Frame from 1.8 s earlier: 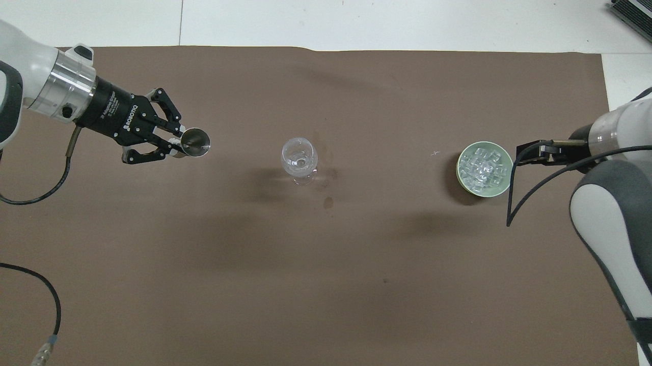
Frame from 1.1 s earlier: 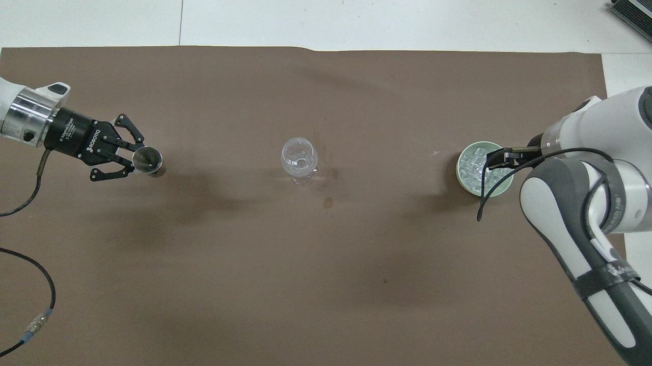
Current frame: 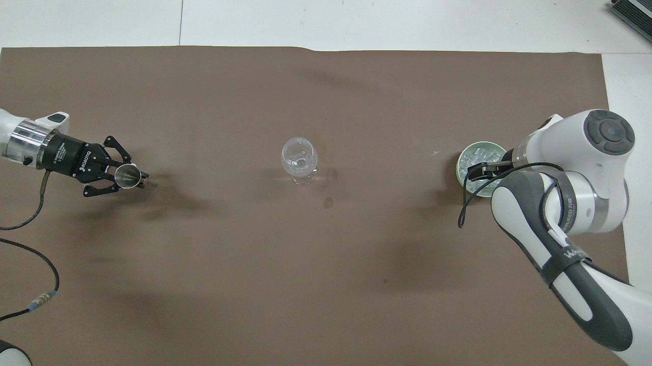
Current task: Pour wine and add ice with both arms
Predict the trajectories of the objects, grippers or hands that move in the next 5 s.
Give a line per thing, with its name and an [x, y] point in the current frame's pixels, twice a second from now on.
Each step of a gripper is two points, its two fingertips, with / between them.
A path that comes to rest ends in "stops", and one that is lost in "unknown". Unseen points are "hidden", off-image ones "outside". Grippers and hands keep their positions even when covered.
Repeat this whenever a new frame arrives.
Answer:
steel jigger: [131, 177] [140, 181] stops
robot's left gripper: [152, 178]/[149, 186] [153, 179]/[150, 188] [152, 180]/[150, 188] [154, 180]/[151, 188] [155, 181]/[152, 189] [155, 181]/[152, 191] [153, 170]/[144, 201] [145, 164]/[135, 200] [126, 160]/[113, 197] [90, 157]/[72, 194] [67, 151]/[46, 188]
robot's right gripper: [505, 180]/[469, 182] [504, 180]/[468, 182] [498, 180]/[471, 182] [492, 180]/[476, 181] [485, 178]/[484, 178] [492, 176]/[474, 177] [494, 169]/[473, 171] [492, 169]/[473, 171] [482, 170]/[473, 172] [485, 165]/[476, 166] [506, 149]/[496, 150]

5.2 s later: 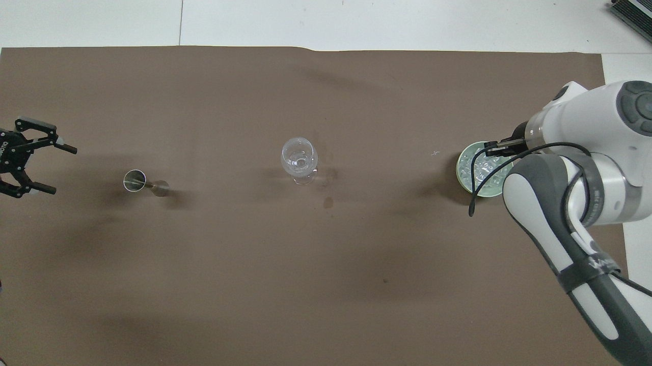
robot's left gripper: [56, 146]/[33, 184] [54, 134]/[21, 169] [51, 127]/[8, 156] [56, 131]/[0, 144] [56, 127]/outside [54, 125]/outside [50, 122]/outside [53, 122]/outside [71, 122]/[14, 128] [75, 121]/[17, 127] [66, 126]/[6, 130]
robot's right gripper: [511, 147]/[501, 148] [536, 150]/[523, 150] [495, 150]/[483, 149] [418, 150]/[405, 149] [361, 149]/[349, 146] [330, 151]/[318, 147] [307, 151]/[296, 148] [297, 154]/[286, 152] stops

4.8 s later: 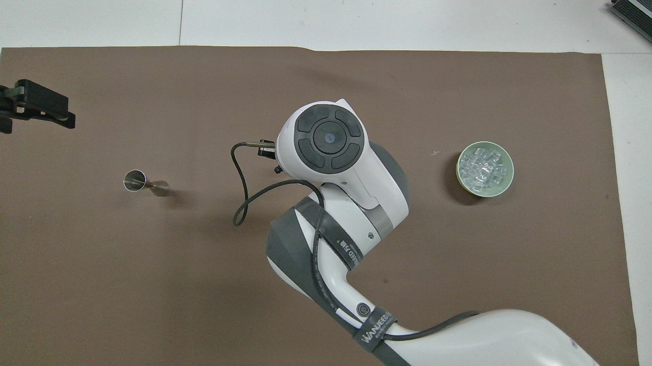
robot's left gripper: [69, 121]/[10, 126] [72, 131]/[13, 135] [71, 144]/[13, 146] [71, 149]/[12, 150] [71, 147]/[12, 148] [72, 146]/[13, 147] [77, 161]/[19, 160] [85, 171]/[31, 169] [96, 171]/[42, 167] [104, 170]/[52, 167] [100, 169]/[47, 166]
robot's right gripper: [298, 158]/[287, 156] [298, 158]/[287, 156] [301, 158]/[285, 155] [301, 158]/[285, 155] [303, 156]/[286, 152] [346, 150]/[301, 139] [422, 155]/[371, 148] [502, 176]/[447, 170] [541, 168]/[485, 161] [596, 170]/[535, 163] [602, 174]/[542, 166]

